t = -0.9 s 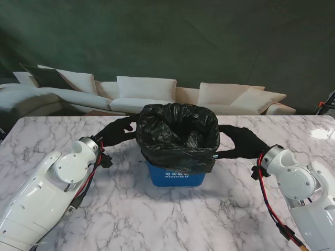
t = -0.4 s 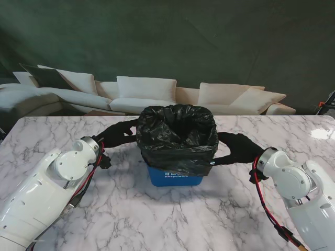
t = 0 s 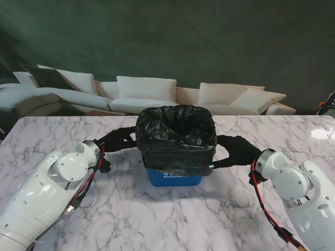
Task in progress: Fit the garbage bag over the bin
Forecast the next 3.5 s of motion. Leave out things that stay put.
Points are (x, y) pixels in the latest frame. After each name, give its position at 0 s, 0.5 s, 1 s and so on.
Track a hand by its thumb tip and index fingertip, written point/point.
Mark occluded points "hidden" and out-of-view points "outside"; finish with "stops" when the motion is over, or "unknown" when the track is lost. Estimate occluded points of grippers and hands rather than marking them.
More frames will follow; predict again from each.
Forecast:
left hand: (144, 143)/(143, 128) (141, 142)/(140, 122) (136, 140)/(134, 112) (132, 139)/(129, 114) (123, 125)/(122, 108) (121, 113)/(120, 96) (130, 132)/(130, 118) (129, 137)/(128, 124)
right hand: (209, 166)/(210, 139) (212, 162)/(211, 134) (219, 157)/(218, 128) (224, 155)/(223, 126) (229, 148)/(229, 118) (228, 136)/(229, 103) (215, 145)/(216, 115) (212, 149)/(214, 123)

